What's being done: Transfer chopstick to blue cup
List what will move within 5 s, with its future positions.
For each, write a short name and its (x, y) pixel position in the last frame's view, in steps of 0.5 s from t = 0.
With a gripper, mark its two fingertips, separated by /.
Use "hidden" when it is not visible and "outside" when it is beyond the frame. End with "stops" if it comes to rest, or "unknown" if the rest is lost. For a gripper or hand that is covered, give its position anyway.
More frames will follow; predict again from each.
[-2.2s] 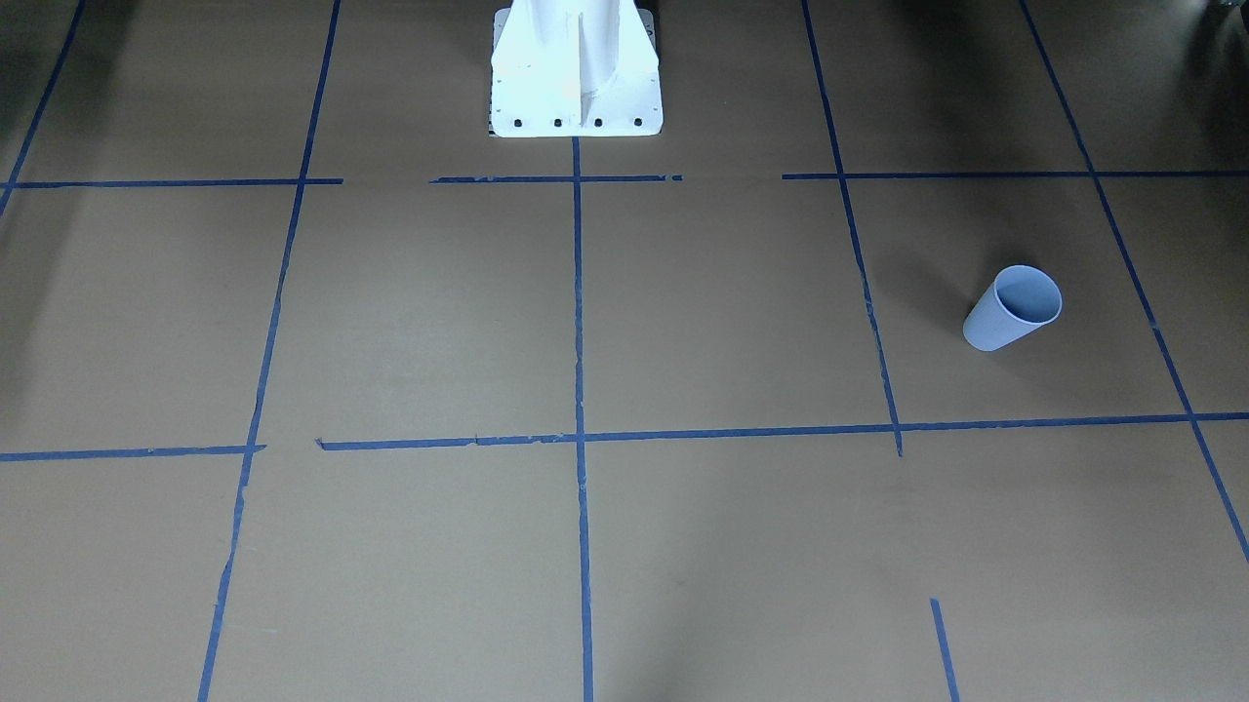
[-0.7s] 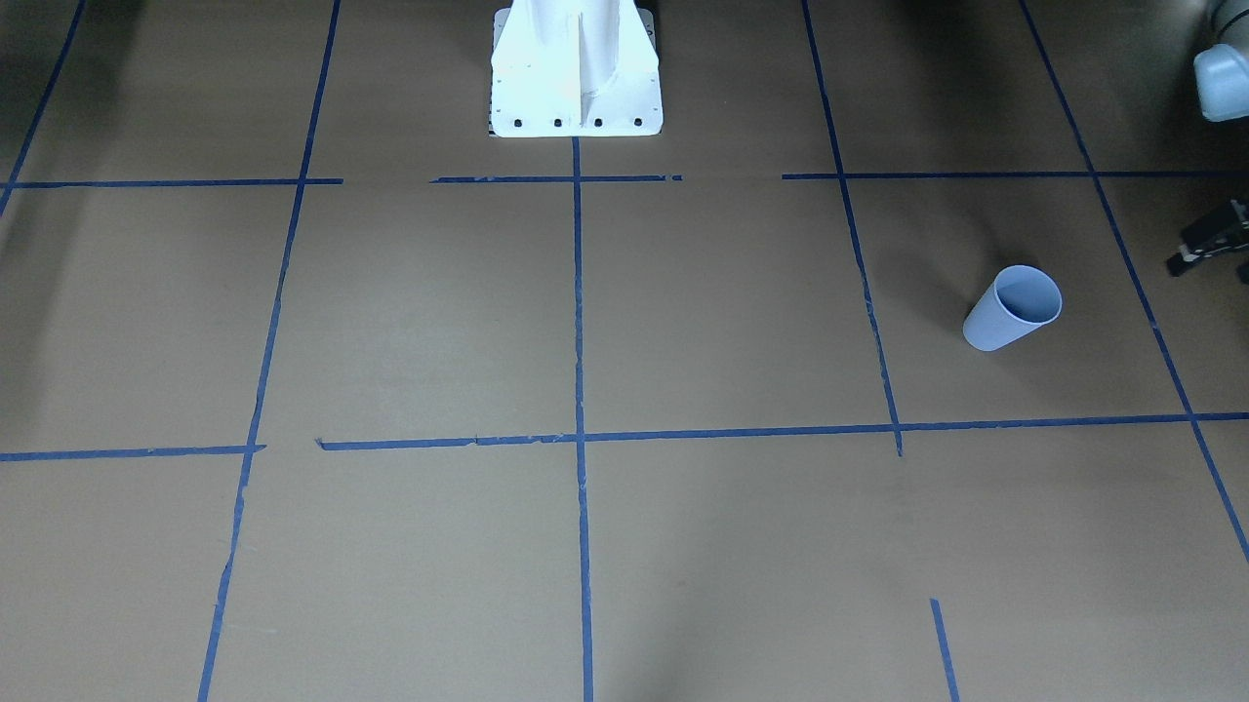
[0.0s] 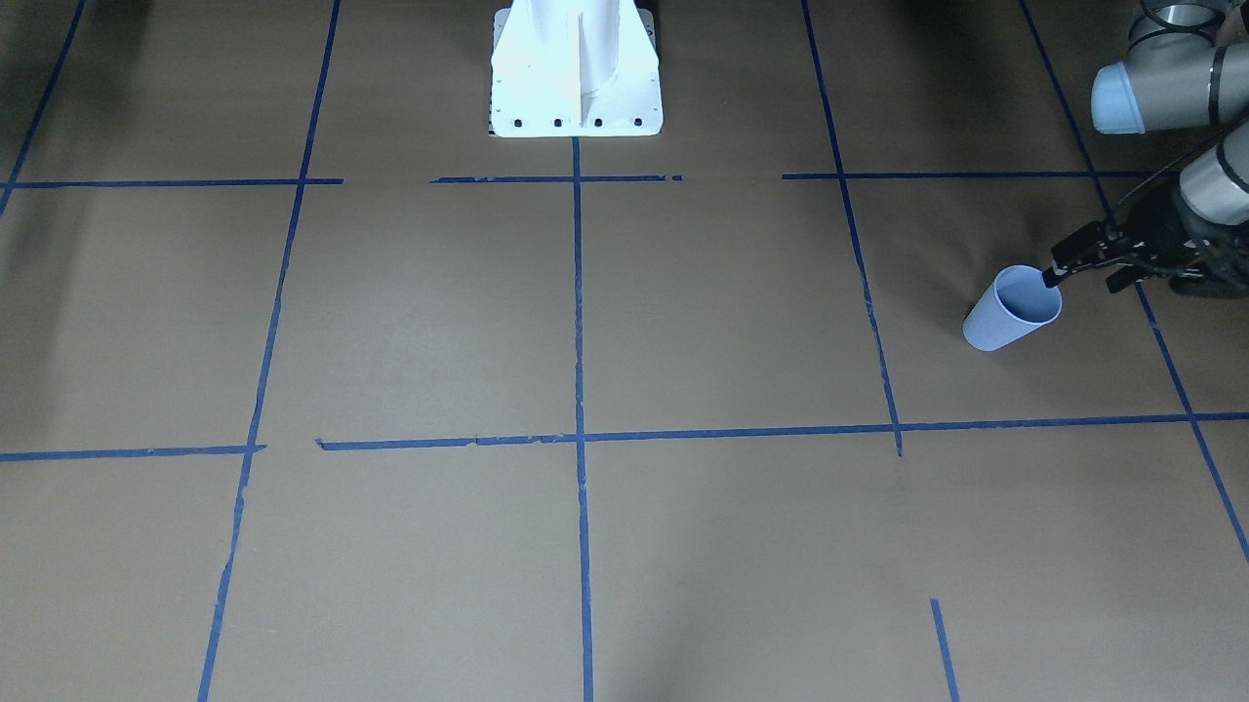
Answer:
blue cup: (1013, 308) (1013, 308) (1000, 302) (985, 295) (844, 289) (694, 282) (601, 285) (590, 299) stops
robot's left gripper: (1105, 288)/(1045, 283) (1076, 294)/(1016, 289) (1049, 302)/(1014, 300) (1011, 295)/(1008, 295) (882, 260)/(878, 261) (685, 252)/(682, 253) (624, 282)/(621, 283) (614, 287)/(603, 288) (664, 288)/(595, 294) (776, 266)/(694, 272) (811, 266)/(727, 272)

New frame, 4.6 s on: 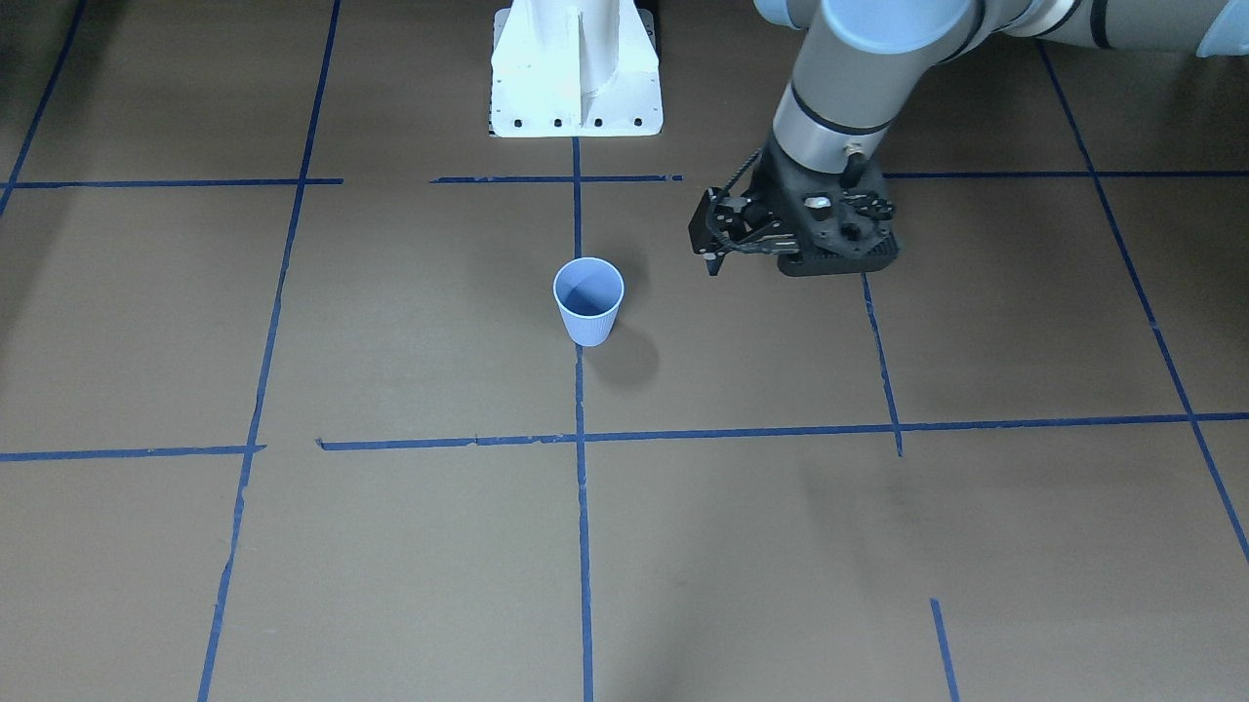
robot's left gripper: (795, 266)/(711, 271) (812, 266)/(728, 272) (811, 264)/(727, 270) (810, 262)/(726, 268) (812, 264)/(728, 269) (812, 264)/(729, 269) (812, 264)/(728, 269) (812, 264)/(728, 270) (813, 265)/(729, 270) (823, 268)/(740, 274) (917, 295)/(831, 294)

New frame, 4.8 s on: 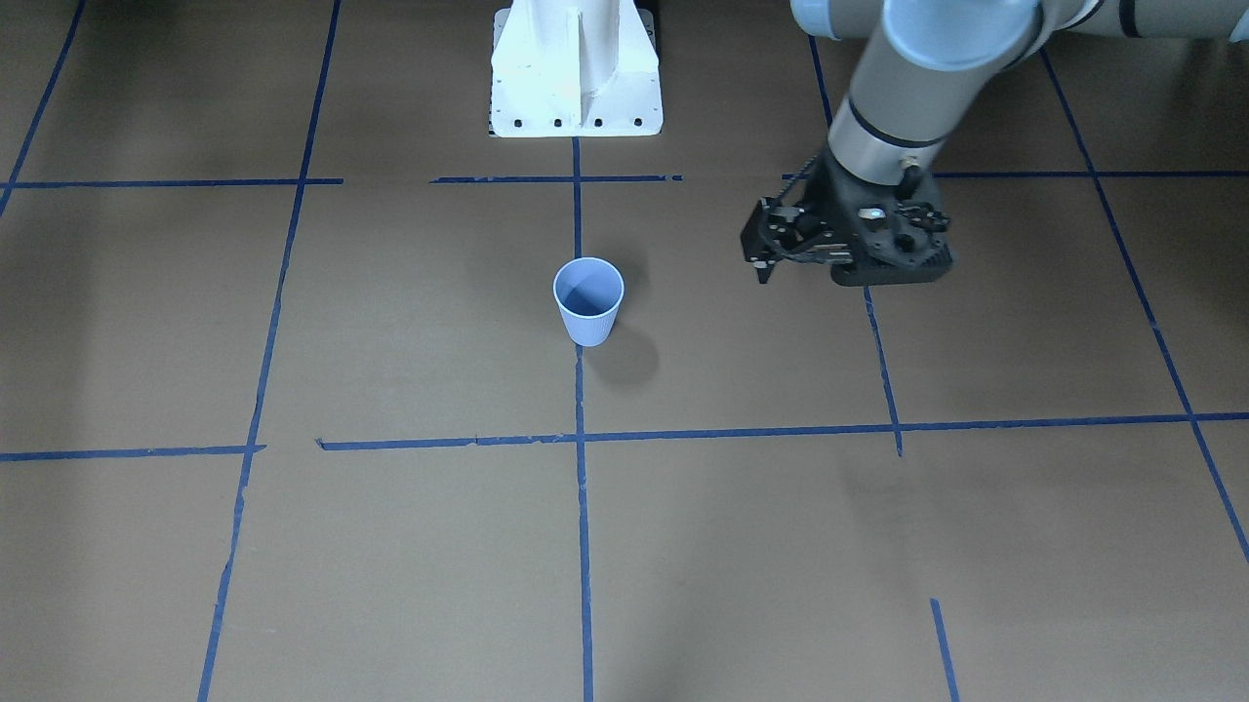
pink chopstick: hidden hidden hidden (453, 276) (542, 262) (587, 254) (594, 261) (600, 285) (606, 310) stops
robot's left gripper: (847, 276)/(764, 280) (999, 313)/(907, 308) (1117, 340)/(1017, 330) (1180, 355)/(1076, 342) (1186, 361)/(1084, 349) (1187, 362)/(1085, 350) (1186, 362)/(1085, 350) (1187, 362)/(1086, 351) outside/(1151, 339) outside outside
robot's right gripper: outside outside (206, 331)/(195, 331) (461, 283)/(451, 284) (570, 266)/(561, 267) (591, 257)/(582, 258) (597, 256)/(578, 257) (620, 240)/(547, 244) (474, 236)/(379, 241) (188, 277)/(78, 290) outside

